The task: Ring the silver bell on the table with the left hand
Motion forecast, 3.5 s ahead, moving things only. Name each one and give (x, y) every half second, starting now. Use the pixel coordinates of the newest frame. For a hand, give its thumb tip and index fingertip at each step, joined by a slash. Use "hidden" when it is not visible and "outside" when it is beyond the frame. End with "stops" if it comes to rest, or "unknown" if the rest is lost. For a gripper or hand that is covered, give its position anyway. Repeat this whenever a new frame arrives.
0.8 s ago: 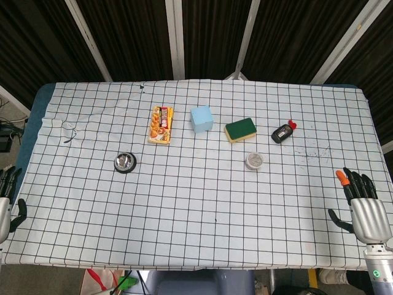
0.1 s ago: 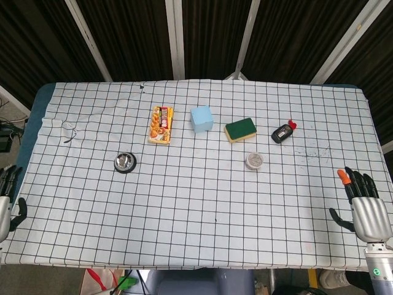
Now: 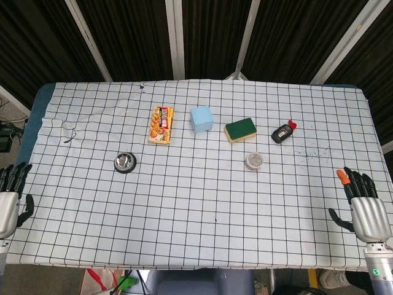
left robot hand: (29, 195)/(31, 165) (71, 165)/(79, 138) (103, 165)/(111, 143) (125, 166)/(133, 148) (129, 167)/(137, 150) (101, 171)/(110, 147) (54, 190)/(59, 161) (40, 195)/(44, 165)

